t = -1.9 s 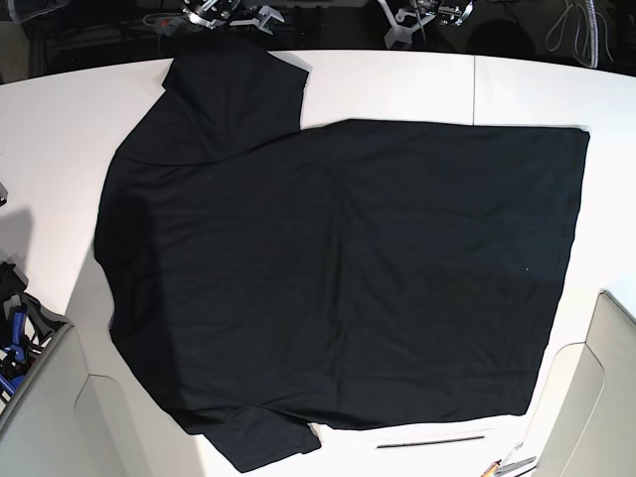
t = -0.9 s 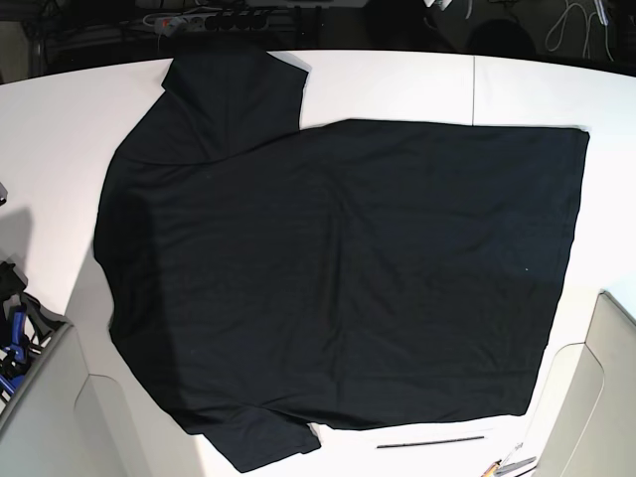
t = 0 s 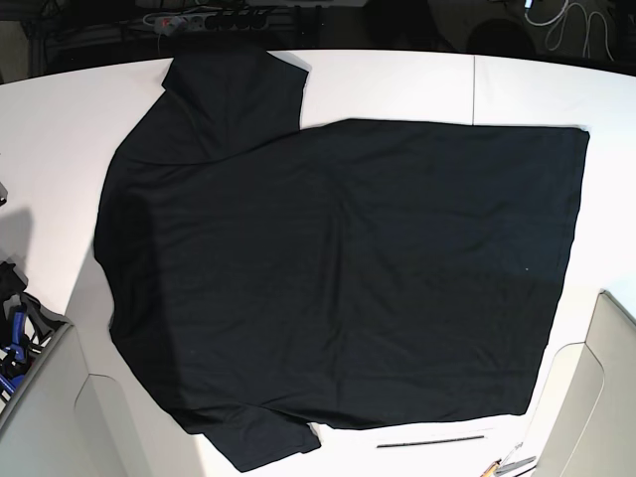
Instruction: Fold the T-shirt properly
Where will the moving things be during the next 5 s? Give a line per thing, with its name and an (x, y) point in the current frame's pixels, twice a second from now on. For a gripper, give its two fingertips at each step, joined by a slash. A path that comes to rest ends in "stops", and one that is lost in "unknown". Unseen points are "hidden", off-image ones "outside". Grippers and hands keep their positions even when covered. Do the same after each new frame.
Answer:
robot's left gripper: outside outside (577, 31)/(559, 27) (594, 77)/(565, 69) (601, 105)/(568, 95) (591, 118)/(559, 108) (580, 136)/(550, 129) (599, 145)/(572, 144) (588, 143)/(563, 143) (565, 143)/(548, 142) (561, 147)/(559, 147)
robot's right gripper: outside outside/(226, 2) (164, 76)/(138, 90) (126, 75)/(102, 81) (173, 69)/(151, 74) (198, 70)/(176, 75) (196, 76)/(174, 81) (196, 76)/(174, 81) (196, 76)/(174, 81) (194, 74)/(177, 78) (189, 77)/(189, 77)

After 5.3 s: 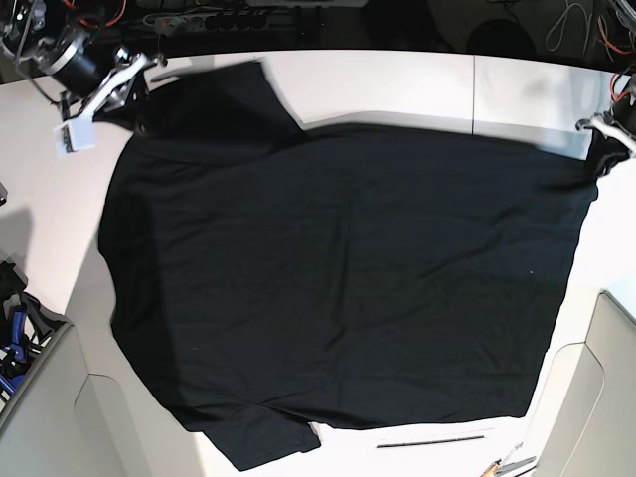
black T-shirt: (328, 271) (327, 300) (326, 320) (324, 324) (322, 324) (322, 324) (322, 324) (320, 315) (318, 299) (316, 268) (314, 237)
robot's left gripper: (589, 172)/(586, 171) (578, 224)/(576, 224) (578, 270)/(575, 270) (563, 290)/(556, 290) (599, 267)/(584, 272) (595, 225)/(576, 235) (569, 244)/(549, 255) (554, 255)/(553, 255) (565, 229)/(564, 229) (592, 151)/(591, 152) (585, 124)/(584, 125)
robot's right gripper: (167, 121)/(167, 121) (143, 212)/(143, 212) (137, 297)/(136, 297) (146, 298)/(139, 296) (97, 297)/(74, 287) (84, 214)/(65, 201) (130, 246)/(112, 233) (140, 245)/(140, 244) (136, 209)/(135, 209) (127, 145)/(126, 145) (95, 121)/(94, 121)

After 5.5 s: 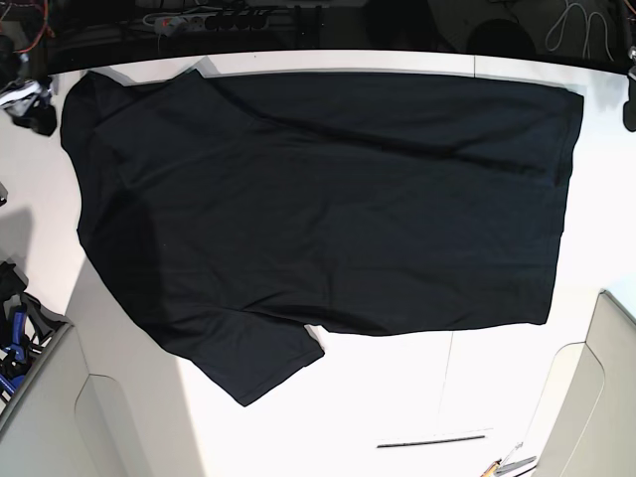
black T-shirt: (312, 207) (312, 207) (312, 207) (312, 207) (312, 207) (314, 207) (314, 207) (311, 186) (307, 170) stops
robot's left gripper: (631, 125)/(625, 131) outside (611, 277)/(590, 280) (580, 279)/(561, 287) (551, 285)/(532, 293) (543, 290)/(534, 293) (541, 303)/(539, 303) (565, 266)/(564, 266) (552, 240)/(551, 240) (546, 235)/(544, 235) (546, 236)/(545, 235)
robot's right gripper: (63, 132)/(45, 126) (1, 260)/outside (82, 320)/(63, 312) (93, 291)/(75, 283) (127, 305)/(110, 295) (143, 306)/(133, 302) (149, 304)/(148, 303) (109, 271)/(108, 271) (99, 237)/(75, 232) (115, 305)/(89, 299) (205, 300)/(180, 296)

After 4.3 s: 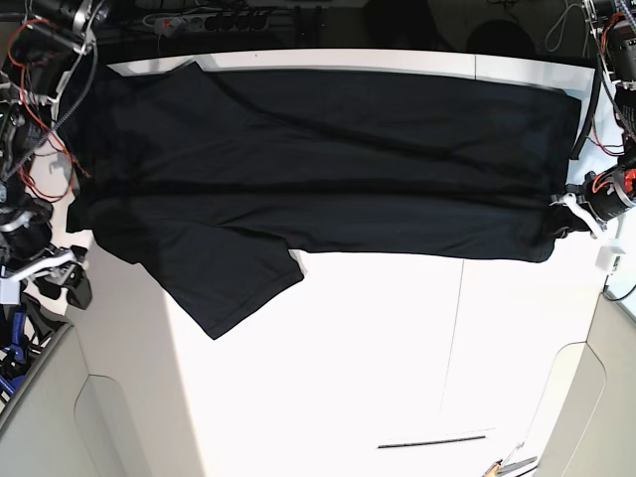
black T-shirt: (306, 170) (306, 170) (307, 170) (306, 167) (303, 145) (300, 141) stops
robot's left gripper: (546, 236)/(545, 236) (546, 235)/(545, 235) (546, 236)/(545, 236) (552, 233)/(551, 233) (572, 190)/(571, 190) (569, 173)/(568, 173) (572, 170)/(563, 169) (620, 168)/(606, 171) (595, 160)/(569, 161) (591, 134)/(565, 135) (570, 138)/(544, 136)
robot's right gripper: (81, 301)/(57, 293) (165, 299)/(140, 294) (225, 298)/(205, 296) (198, 303)/(196, 303) (171, 228)/(169, 229) (172, 152)/(170, 153) (159, 137)/(139, 141) (124, 204)/(105, 205) (150, 174)/(150, 174) (154, 168)/(154, 168) (156, 169)/(155, 169)

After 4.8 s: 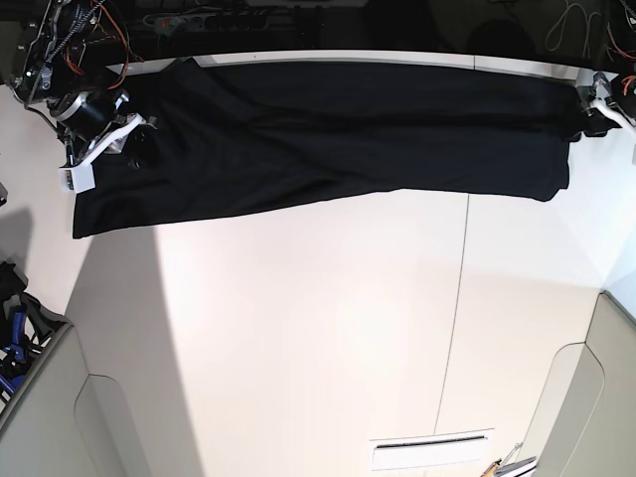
black T-shirt: (300, 137) (300, 137) (304, 138) (322, 156) (317, 164) (284, 157) (278, 155) (278, 155) (282, 155) (258, 163) (234, 181)
robot's left gripper: (587, 137)/(561, 138) (565, 138)/(539, 136) (552, 142)/(550, 142) (576, 202)/(573, 202) (580, 228)/(577, 227) (419, 175)/(415, 171) (367, 166)/(336, 132) (354, 155)/(324, 122) (396, 196)/(361, 163) (459, 218)/(421, 191) (488, 186)/(455, 174)
robot's right gripper: (155, 169)/(155, 169) (155, 169)/(155, 169) (161, 173)/(161, 173) (138, 189)/(138, 189) (142, 189)/(134, 189) (125, 190)/(107, 189) (106, 187)/(83, 182) (141, 158)/(119, 152) (192, 158)/(167, 156) (188, 153)/(185, 153) (95, 193)/(93, 193)

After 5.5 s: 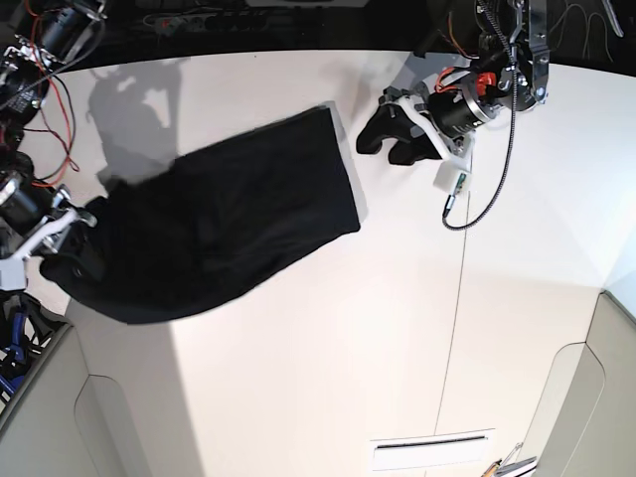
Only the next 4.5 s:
black T-shirt: (211, 225) (252, 217) (293, 209) (316, 202) (314, 199) (314, 199) (312, 196) (314, 194) (330, 187) (338, 182)
robot's left gripper: (391, 160)/(359, 146) (366, 156)/(334, 142) (413, 165)/(382, 155) (440, 170)/(411, 162) (427, 176)/(425, 174) (302, 132)/(299, 129) (307, 138)/(304, 136) (359, 176)/(357, 175) (388, 231)/(385, 230) (421, 252)/(417, 250)
robot's right gripper: (95, 273)/(93, 273) (298, 247)/(294, 250) (397, 169)/(368, 202) (413, 156)/(389, 195) (351, 313)/(351, 313) (299, 330)/(299, 330) (328, 301)/(328, 301) (292, 273)/(292, 273) (298, 230)/(297, 230) (273, 234)/(273, 234)

